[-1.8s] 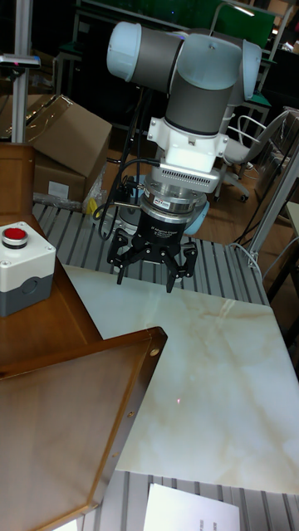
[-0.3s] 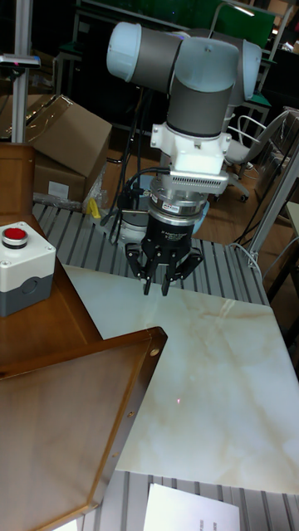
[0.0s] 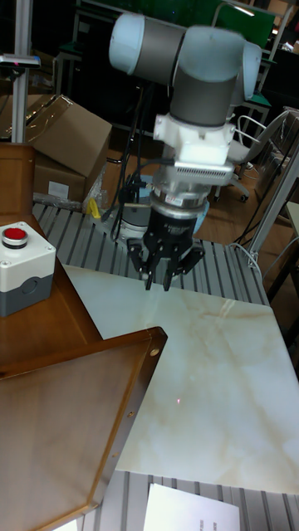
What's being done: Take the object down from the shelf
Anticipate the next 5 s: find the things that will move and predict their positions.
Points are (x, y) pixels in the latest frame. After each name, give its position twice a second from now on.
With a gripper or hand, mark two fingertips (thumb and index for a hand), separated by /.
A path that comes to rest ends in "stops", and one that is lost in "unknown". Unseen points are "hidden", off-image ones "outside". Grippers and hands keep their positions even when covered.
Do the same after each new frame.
black two-finger gripper: (148, 289)/(166, 290) (149, 269)/(169, 271) (155, 247)/(178, 250) (164, 224)/(192, 227) (161, 221)/(189, 224) (149, 224)/(177, 225) (135, 221)/(165, 223) (122, 219)/(153, 221) (108, 217)/(141, 219) (81, 210)/(120, 213) (59, 204)/(103, 208)

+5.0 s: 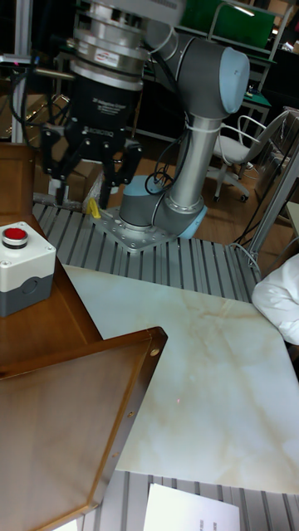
black two-finger gripper: (59, 204)/(103, 208) (44, 202)/(90, 205) (36, 200)/(81, 203) (27, 199)/(73, 201) (21, 198)/(66, 200) (23, 200)/(67, 200) (27, 201)/(72, 200) (23, 200)/(72, 199) (6, 202)/(60, 200) (10, 207)/(66, 204) (14, 211)/(71, 208)
human hand: outside outside outside outside (283, 417)/(279, 423) (283, 418)/(279, 424) (283, 419)/(278, 425) (282, 420)/(278, 425) (273, 414)/(269, 418) (225, 382)/(220, 385) (178, 350)/(171, 351)

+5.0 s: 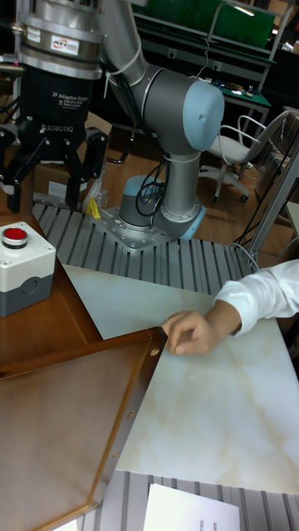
black two-finger gripper: (14, 211)/(71, 208) (29, 214)/(68, 212) (44, 217)/(64, 216) (57, 219)/(62, 219) (58, 219)/(63, 219) (60, 219)/(65, 219) (63, 220)/(68, 220) stops
human hand: (178, 350)/(171, 351) (221, 374)/(217, 377) (264, 398)/(263, 402) (297, 417)/(297, 422) (297, 417)/(297, 423) (297, 417)/(297, 423) (297, 417)/(297, 424) (297, 417)/(297, 423) (297, 417)/(297, 423) (297, 356)/(297, 357) (297, 281)/(297, 274)

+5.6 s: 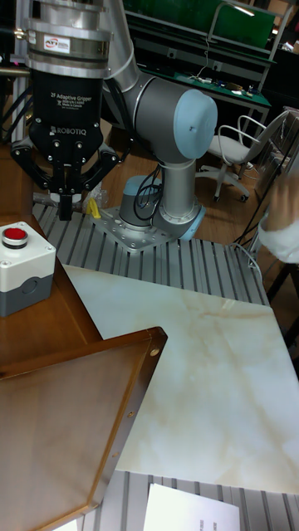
black two-finger gripper: (63, 220)/(68, 220) (68, 220)/(73, 220) (78, 221)/(83, 221) (84, 219)/(89, 219) (86, 217)/(91, 217) (88, 215)/(93, 215) (91, 214)/(96, 214) (87, 215)/(101, 215) (73, 218)/(108, 218) (59, 221)/(114, 221) (56, 224)/(118, 225)
human hand: (297, 190)/(295, 175) (297, 336)/(297, 342) (297, 323)/(281, 334) (295, 311)/(273, 324) (290, 328)/(274, 340) (285, 345)/(275, 357) (273, 361)/(269, 371) (248, 355)/(242, 355) (208, 314)/(192, 296) (168, 273)/(142, 237) (205, 325)/(196, 323)

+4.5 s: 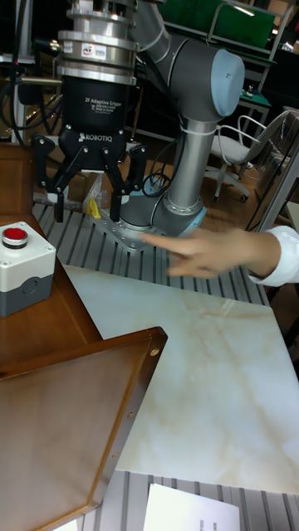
black two-finger gripper: (59, 221)/(114, 221) (56, 224)/(118, 225) (57, 225)/(120, 226) (58, 226)/(123, 227) (55, 223)/(123, 225) (50, 220)/(121, 223) (41, 218)/(112, 222) (27, 216)/(101, 222) (11, 213)/(88, 222) (7, 213)/(77, 222) (3, 214)/(63, 223)
human hand: (168, 273)/(142, 237) (205, 325)/(196, 323) (204, 341)/(210, 352) (189, 349)/(214, 371) (238, 363)/(247, 376) (277, 372)/(271, 378) (279, 375)/(271, 383) (280, 377)/(271, 385) stops

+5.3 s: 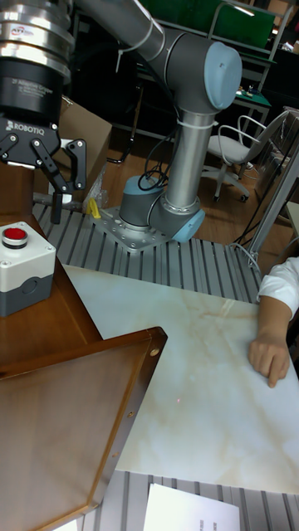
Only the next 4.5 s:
black two-finger gripper: (0, 214)/(55, 223) (0, 207)/(56, 215) (0, 199)/(58, 205) (0, 201)/(59, 204) (0, 216)/(60, 218) (0, 219)/(58, 220) (0, 218)/(55, 219) (6, 221)/(70, 218) (19, 224)/(95, 216) (42, 225)/(107, 214)

